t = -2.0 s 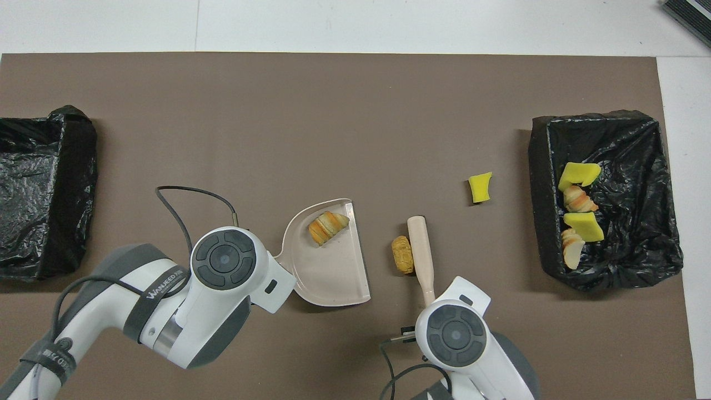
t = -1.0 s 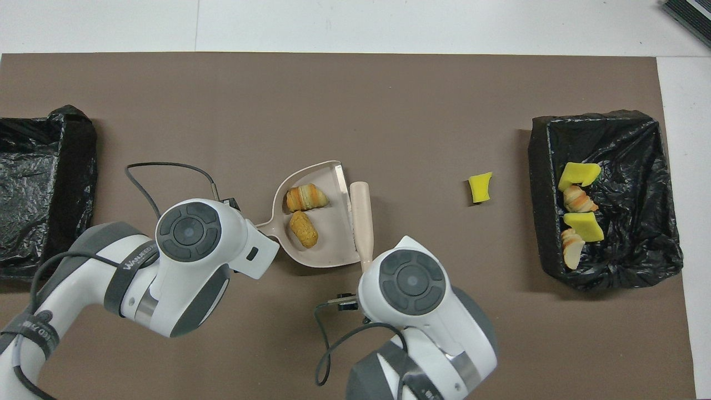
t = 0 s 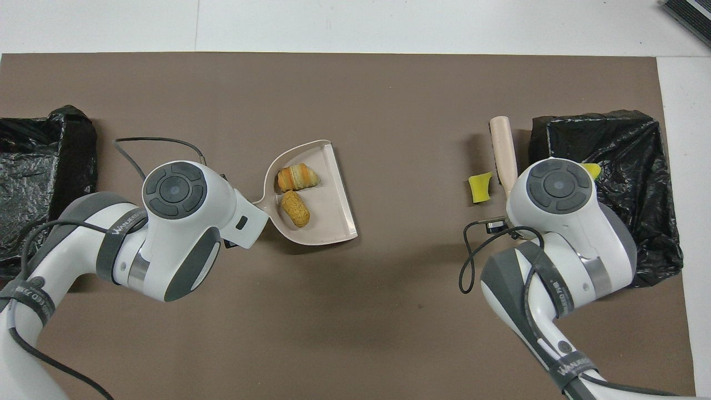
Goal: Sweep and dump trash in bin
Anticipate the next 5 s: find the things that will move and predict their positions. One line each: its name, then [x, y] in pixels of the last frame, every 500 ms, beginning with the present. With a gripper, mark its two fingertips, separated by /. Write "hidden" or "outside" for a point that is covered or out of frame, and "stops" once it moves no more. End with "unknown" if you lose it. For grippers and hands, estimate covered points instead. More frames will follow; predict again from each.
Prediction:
beige dustpan: [302, 196] [310, 203] [314, 211] [316, 216] [322, 219] [314, 209] [287, 189] [238, 167] [193, 148] [58, 167] [9, 176]
beige hand brush: [509, 182] [482, 208] [420, 241] [391, 256] [347, 272] [339, 260] [342, 256] [332, 282] [322, 308] [312, 331] [314, 335]
striped bread roll: [297, 177] [306, 184] [310, 193] [312, 198] [321, 198] [312, 189] [287, 170] [238, 148] [193, 129] [67, 145] [11, 152]
brown nugget: [294, 209] [302, 217] [306, 224] [308, 230] [314, 229] [306, 221] [280, 202] [229, 181] [181, 162] [50, 179] hidden
yellow sponge piece: [480, 187] [461, 195] [399, 224] [372, 240] [327, 252] [334, 241] [309, 223] [258, 204] [211, 187] [79, 209] [15, 222]
robot's left gripper: [235, 220]/[232, 206] [246, 225]/[243, 211] [247, 233]/[244, 219] [251, 245]/[248, 231] [259, 239]/[256, 225] [250, 230]/[247, 216] [222, 211]/[219, 197] [151, 177]/[150, 162] [68, 165]/[66, 150] outside outside
robot's right gripper: [523, 228]/[510, 230] [517, 248]/[504, 250] [427, 286]/[416, 288] [382, 318]/[370, 318] [353, 325]/[340, 324] [345, 314]/[332, 314] [349, 310]/[336, 310] [348, 334]/[335, 334] [323, 383]/[310, 384] [320, 389]/[307, 390] [324, 390]/[311, 391]

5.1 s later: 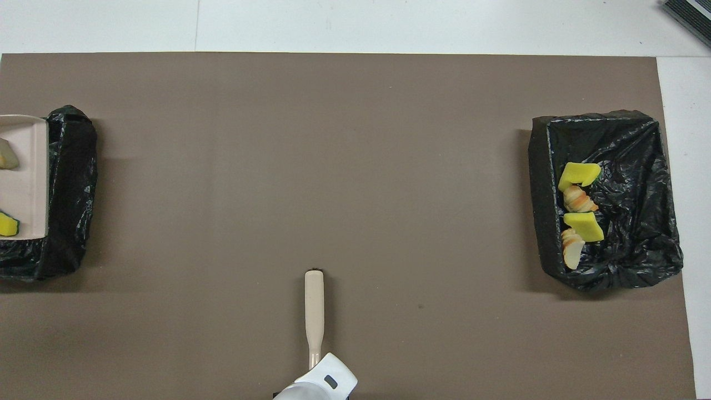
beige dustpan: [0, 178] [0, 187] hidden hidden [22, 163] [98, 148] [205, 147] [279, 149] [296, 150] [302, 151] [311, 161]
striped bread roll: [0, 153] hidden [12, 162] [14, 165] [16, 167] hidden hidden [16, 167] stops
robot's left gripper: outside outside outside outside outside [15, 173]/[9, 156] [156, 199]/[144, 188] [271, 209]/[256, 207] [315, 214]/[301, 216] [314, 218]/[299, 218] [307, 203]/[274, 203]
robot's right gripper: [324, 390]/[311, 390] [332, 377]/[296, 377] [338, 312]/[293, 304] [391, 278]/[342, 271] [505, 239]/[451, 233] [566, 209]/[503, 204] [594, 190]/[529, 186] [603, 189]/[538, 186] [629, 192]/[563, 185] [640, 190]/[574, 183] [636, 190]/[570, 185]

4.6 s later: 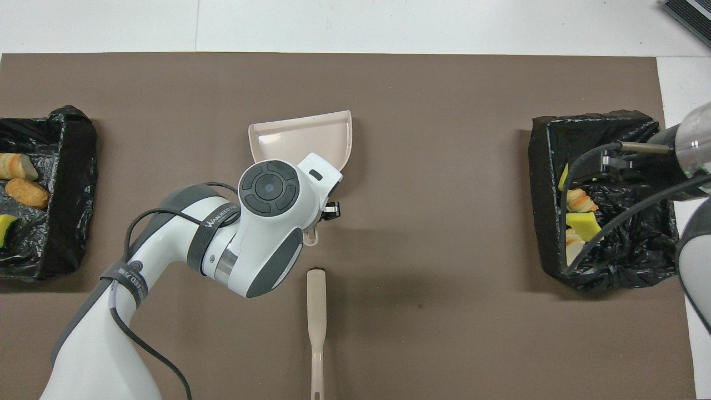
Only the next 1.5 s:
beige dustpan: [302, 151] [313, 163] stops
robot's left gripper: [313, 219]/[299, 218] [298, 190]/[259, 191] [197, 153]/[149, 152] [115, 185]/[57, 176]

